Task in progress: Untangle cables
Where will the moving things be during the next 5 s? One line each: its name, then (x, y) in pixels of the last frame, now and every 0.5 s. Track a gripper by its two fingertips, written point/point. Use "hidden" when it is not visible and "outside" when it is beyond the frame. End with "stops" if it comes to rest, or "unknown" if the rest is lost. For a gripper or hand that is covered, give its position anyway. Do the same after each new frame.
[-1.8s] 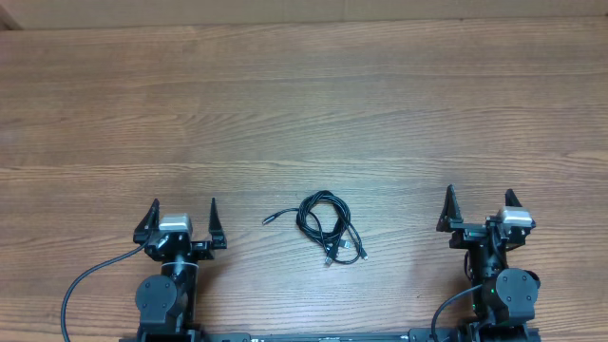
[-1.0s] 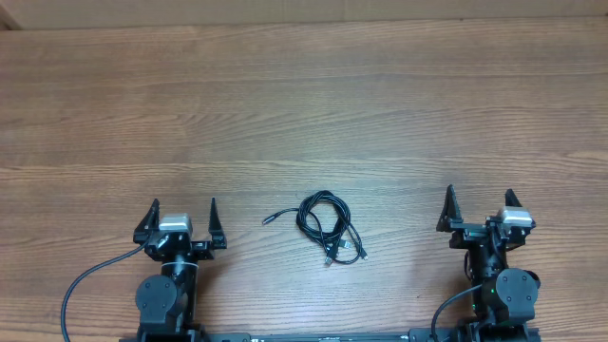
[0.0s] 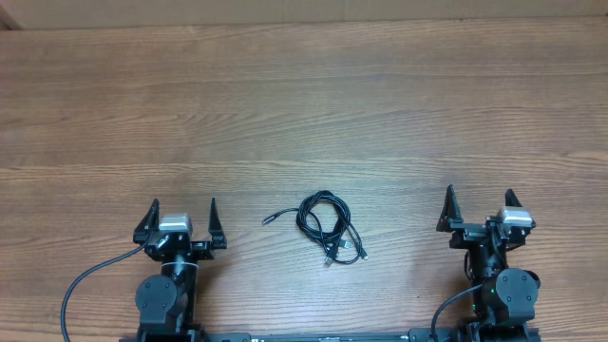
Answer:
black cable bundle: (325, 222) (325, 222) (325, 222) (325, 222) (325, 222) (326, 224) (326, 225) (325, 228) (315, 224) (298, 214) (294, 208)
robot's left gripper: (161, 201)/(213, 199) (184, 194)/(234, 204) (183, 178)/(237, 194) (245, 173)/(289, 195) (297, 182)/(336, 207) (287, 199)/(306, 206) (298, 197)/(305, 200) (294, 212)/(307, 218) (302, 225)/(303, 225) (270, 192)/(270, 192) (259, 216)/(259, 216)

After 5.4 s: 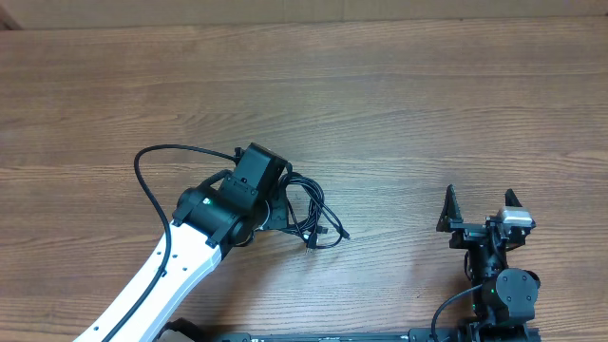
black cable bundle: (305, 209) (315, 215) (316, 214) (317, 211) (326, 226) (328, 220) (331, 213) (336, 211) (343, 215) (350, 181) (350, 181)
robot's left gripper: (270, 208)/(271, 208) (280, 213)/(281, 213) (281, 213)/(281, 213) (284, 208)/(284, 208) (299, 209)/(299, 209) (316, 219)/(316, 219) (308, 206)/(308, 206) (315, 183)/(315, 183) (329, 201)/(330, 202) (299, 193)/(307, 196) (301, 172)/(331, 174)
robot's right gripper: (452, 188)/(505, 191) (452, 188)/(505, 191) (448, 188)/(499, 190) (412, 205)/(424, 204) (400, 214)/(415, 217) (375, 216)/(387, 210) (340, 230)/(341, 230) (347, 207)/(347, 207) (349, 210)/(356, 214) (349, 210)/(376, 223) (377, 176)/(406, 185)

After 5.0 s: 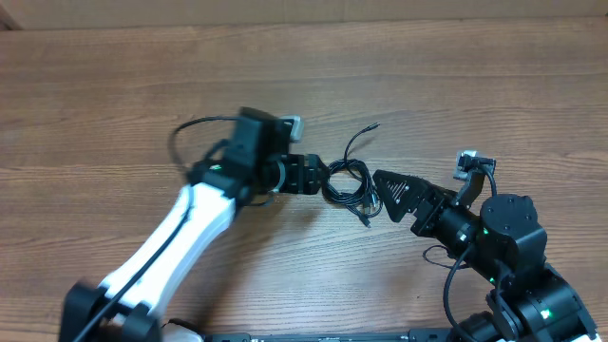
black cable bundle: (350, 181) (337, 185) (324, 189) (314, 195) (315, 207) (315, 219) (315, 219) (313, 220) (283, 200) (290, 206) (291, 210)
robot's left gripper: (301, 172)/(331, 174) (311, 186)/(336, 184) (339, 185)/(340, 185) (281, 185)/(282, 185) (283, 200)/(284, 200) (290, 203)/(291, 204) (289, 203)/(290, 204) (289, 205)/(290, 205) (258, 190)/(258, 190) (267, 194)/(267, 195) (268, 199)/(268, 199)
robot's right gripper: (377, 176)/(406, 185) (367, 195)/(395, 206) (364, 195)/(392, 208) (341, 207)/(373, 229) (352, 215)/(352, 215) (348, 210)/(350, 211) (343, 207)/(354, 214) (339, 186)/(354, 201) (341, 189)/(357, 209) (337, 167)/(346, 182) (343, 163)/(347, 171)

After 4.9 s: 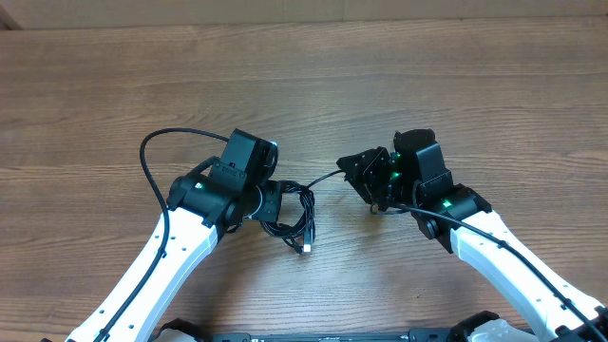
black cable bundle: (291, 210) (293, 206) (297, 202) (310, 197) (321, 194) (321, 198) (309, 192) (296, 185) (320, 182) (333, 181) (333, 181)
robot's left gripper: (268, 198)/(268, 199) (272, 195)/(272, 195) (272, 191)/(273, 191) (280, 185)/(280, 185) (304, 178)/(304, 178) (307, 178)/(307, 178) (287, 185)/(289, 183) (298, 161)/(298, 161) (294, 171)/(301, 167) (269, 208)/(310, 188) (300, 176)/(342, 181)
robot's right gripper: (341, 163)/(347, 173) (343, 164)/(347, 174) (335, 166)/(335, 166) (304, 192)/(304, 192) (323, 193)/(323, 193) (308, 199)/(336, 201) (356, 217)/(396, 227) (332, 213)/(368, 239) (334, 218)/(369, 248) (342, 224)/(378, 255) (383, 222)/(418, 256)

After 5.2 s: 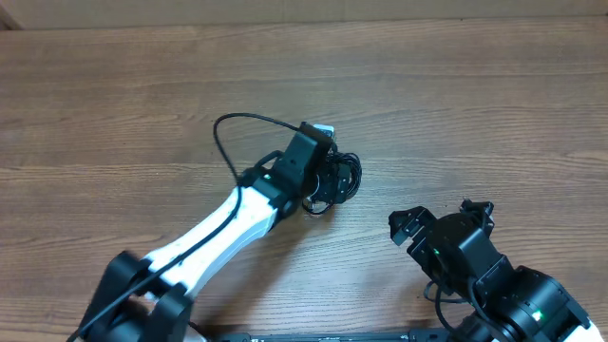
black cable bundle: (333, 181) (333, 181) (333, 181) (329, 187) (323, 186) (320, 185) (320, 187) (320, 188) (309, 193) (308, 184) (308, 174)
robot's left gripper: (308, 170)/(347, 178) (290, 158)/(313, 174) (290, 173)/(305, 183) (290, 188)/(290, 188) (285, 158)/(285, 158) (274, 176)/(275, 176) (244, 179)/(288, 157) (317, 162)/(350, 164) (349, 205)/(352, 205) (343, 196)/(345, 197) (318, 223)/(319, 225)
robot's right gripper: (394, 219)/(427, 252) (395, 219)/(428, 252) (386, 217)/(421, 251) (368, 206)/(402, 239) (363, 211)/(398, 243) (364, 208)/(400, 238) (366, 213)/(405, 243) (404, 216)/(437, 247) (415, 224)/(449, 255) (410, 221)/(444, 251) (393, 218)/(428, 251)

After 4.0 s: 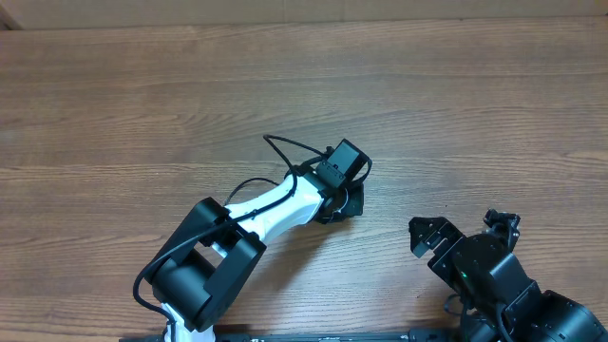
black cable bundle: (309, 193) (308, 184) (308, 174) (308, 165) (312, 159) stops
robot's left gripper: (349, 205)/(352, 205) (343, 196)/(345, 197) (318, 223)/(319, 225) (318, 199)/(318, 200) (323, 178)/(328, 195) (317, 141)/(337, 184) (292, 149)/(340, 165) (314, 166)/(344, 170) (297, 187)/(340, 182) (267, 173)/(304, 158) (225, 181)/(265, 162)
robot's right gripper: (415, 224)/(449, 255) (410, 221)/(444, 251) (393, 218)/(428, 251) (384, 220)/(419, 254) (383, 220)/(419, 254) (383, 219)/(418, 253) (407, 216)/(439, 251) (411, 210)/(441, 245) (409, 211)/(440, 246) (394, 214)/(428, 249) (338, 190)/(383, 193)

